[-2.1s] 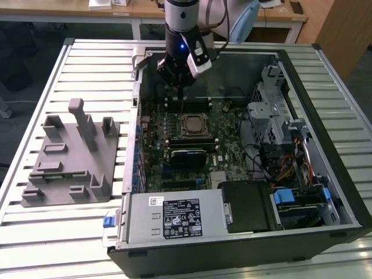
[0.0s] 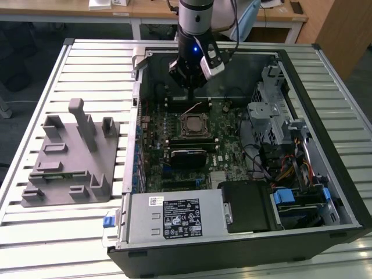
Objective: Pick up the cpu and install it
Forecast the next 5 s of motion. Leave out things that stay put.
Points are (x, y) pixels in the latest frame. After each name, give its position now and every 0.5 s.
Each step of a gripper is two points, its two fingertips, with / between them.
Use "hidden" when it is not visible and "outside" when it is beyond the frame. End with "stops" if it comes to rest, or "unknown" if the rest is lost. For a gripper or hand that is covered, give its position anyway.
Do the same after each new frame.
gripper: (183, 120)/(183, 120) (185, 120)/(185, 120) (187, 121)/(187, 121) (188, 123)/(187, 123) (188, 124)/(188, 124) (188, 125)/(188, 125) (189, 125)/(188, 125) (190, 125)/(189, 125) (191, 125)/(190, 125) stops

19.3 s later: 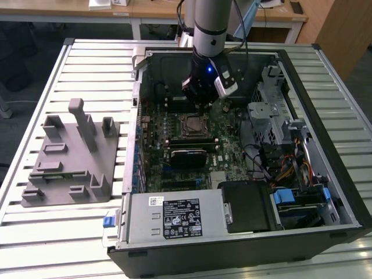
gripper: (197, 133)/(196, 133) (197, 130)/(196, 130) (197, 129)/(197, 129) (198, 131)/(197, 131) (198, 134)/(198, 134) (199, 136)/(198, 137) (199, 139)/(199, 139) (199, 138)/(199, 138) (199, 139)/(199, 139) (200, 143)/(199, 143) (199, 145)/(198, 145)

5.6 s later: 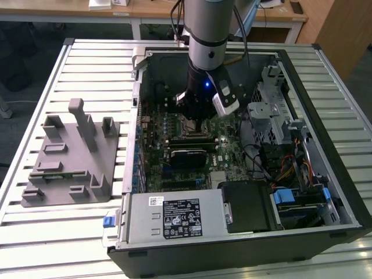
gripper: (194, 146)/(193, 147) (191, 147)/(191, 147) (189, 147)/(189, 147) (188, 147)/(187, 147) (187, 148)/(186, 148) (187, 149)/(186, 149) (186, 150)/(186, 150) (185, 151)/(184, 152) stops

